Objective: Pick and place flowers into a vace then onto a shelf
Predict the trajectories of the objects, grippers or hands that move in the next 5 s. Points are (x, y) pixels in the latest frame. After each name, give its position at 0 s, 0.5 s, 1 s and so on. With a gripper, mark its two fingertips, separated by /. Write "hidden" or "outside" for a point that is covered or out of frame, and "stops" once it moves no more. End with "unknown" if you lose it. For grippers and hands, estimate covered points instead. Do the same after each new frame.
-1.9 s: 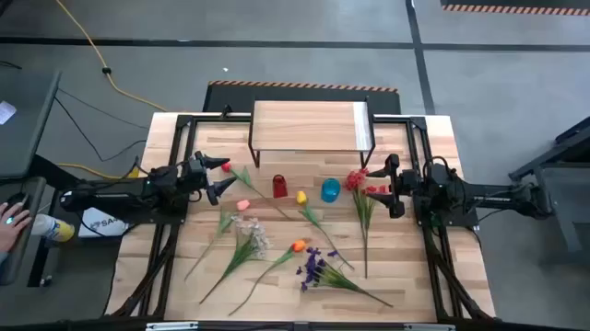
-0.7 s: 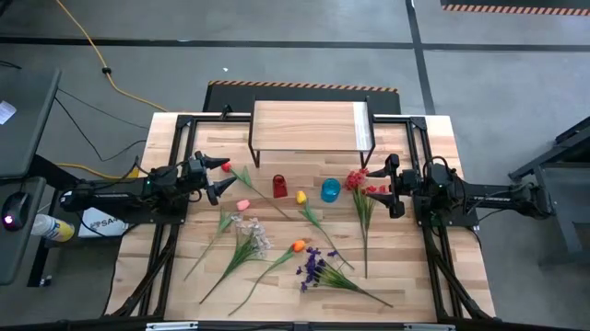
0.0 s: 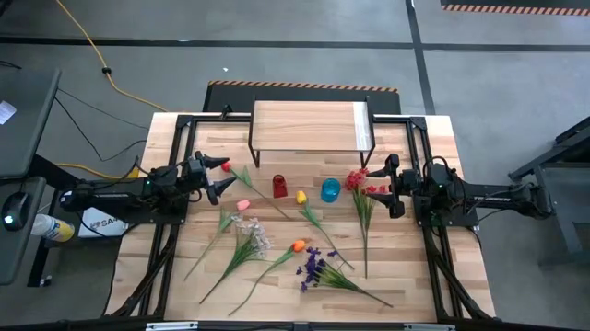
robot's left gripper: (229, 159)/(236, 177) (227, 156)/(232, 169) (212, 152)/(203, 168) (221, 154)/(217, 170) (221, 156)/(218, 172) (221, 156)/(218, 172) (221, 156)/(218, 172) (221, 158)/(219, 173) (216, 168)/(218, 182) (215, 168)/(218, 182) (210, 157)/(218, 171)
robot's right gripper: (366, 194)/(365, 176) (366, 194)/(365, 176) (366, 194)/(365, 176) (371, 195)/(367, 178) (455, 183)/(444, 158) (483, 193)/(475, 165) (483, 184)/(476, 156) (454, 167)/(445, 138) (394, 150)/(400, 137) (391, 199)/(404, 193) (371, 225)/(383, 221)

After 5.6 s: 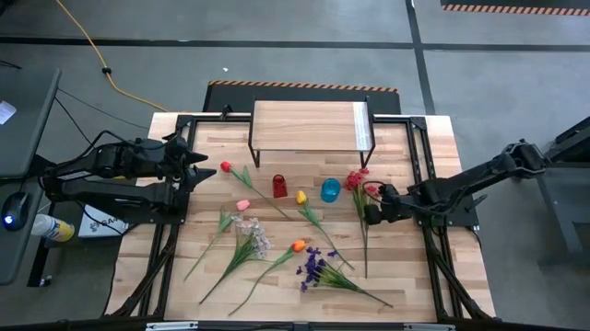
red flower bunch: (365, 210) (363, 210) (361, 210) (363, 210) (362, 211) (363, 215) (364, 198) (370, 138) (359, 127) (348, 128) (341, 130)
robot's right gripper: (363, 219)/(375, 217) (354, 222)/(366, 221) (357, 222)/(368, 220) (361, 220)/(366, 219) (364, 224)/(364, 223) (369, 230)/(370, 230) (373, 220)/(373, 220) (370, 162)/(370, 162) (355, 153)/(355, 153) (342, 153)/(342, 153) (339, 155)/(339, 155)

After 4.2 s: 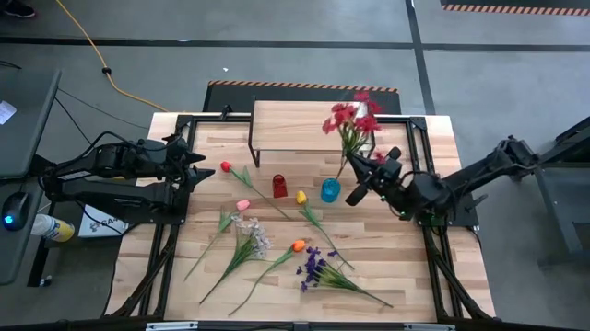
red flower bunch: (352, 128) (345, 129) (341, 130) (340, 128) (337, 133) (333, 140) (329, 145) (319, 156) (312, 164) stops
robot's right gripper: (348, 154)/(348, 154) (340, 154)/(340, 154) (340, 156)/(340, 156) (340, 155)/(340, 155) (337, 153)/(337, 153) (336, 161)/(336, 161) (332, 167)/(332, 166) (326, 177)/(330, 172) (328, 182)/(333, 174) (347, 213)/(348, 205) (355, 251)/(355, 244)

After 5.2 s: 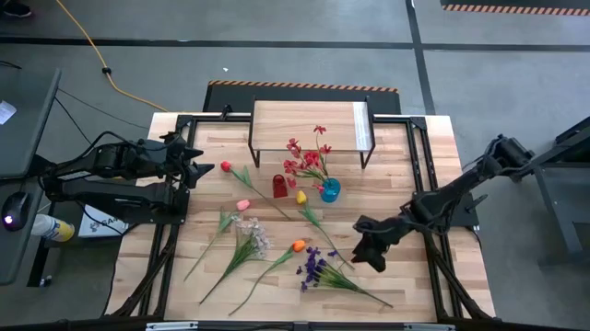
purple flower bunch: (334, 278) (334, 278) (334, 278) (334, 278) (334, 278) (334, 279) (333, 277) (333, 272) (332, 268) (356, 244) (377, 190)
robot's right gripper: (352, 262)/(352, 254) (347, 291)/(346, 284) (350, 300)/(351, 295) (351, 293)/(352, 288) (352, 289)/(354, 284) (351, 294)/(353, 289) (352, 294)/(352, 291) (353, 296)/(353, 296) (348, 286)/(348, 286) (373, 263)/(373, 263) (375, 222)/(375, 222)

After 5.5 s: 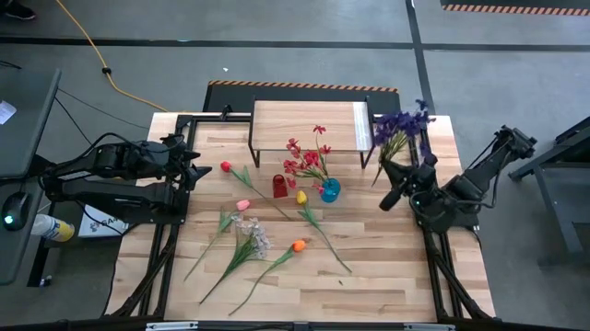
red flower bunch: (312, 165) (312, 165) (312, 165) (312, 165) (311, 165) (311, 165) (308, 181) (309, 190) stops
purple flower bunch: (397, 137) (376, 131) (355, 131) (345, 135) (344, 140) (336, 150) (332, 155) (329, 158) stops
robot's right gripper: (382, 160)/(382, 160) (364, 151)/(364, 151) (345, 150)/(345, 150) (337, 155)/(337, 155) (339, 157)/(339, 157) (332, 166)/(333, 165) (325, 176)/(328, 173) (324, 185)/(331, 176) (332, 189)/(339, 179) (357, 219)/(361, 210) (363, 255)/(365, 245)

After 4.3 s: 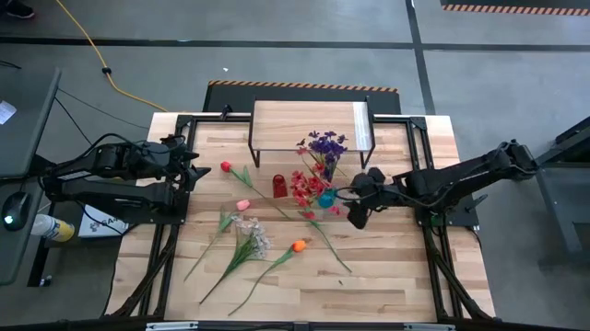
robot's left gripper: (200, 155)/(212, 169) (200, 156)/(212, 169) (204, 170)/(213, 181) (209, 208)/(218, 218) (216, 237)/(224, 255) (228, 249)/(237, 268) (228, 252)/(238, 270) (230, 252)/(242, 269) (229, 251)/(242, 266) (228, 250)/(241, 264) (232, 253)/(238, 258)
robot's right gripper: (343, 203)/(348, 192) (363, 245)/(367, 235) (363, 268)/(366, 257) (359, 274)/(362, 263) (360, 271)/(363, 260) (360, 272)/(363, 260) (364, 277)/(366, 265) (362, 279)/(364, 267) (359, 279)/(361, 267) (356, 276)/(358, 264) (355, 274)/(357, 262)

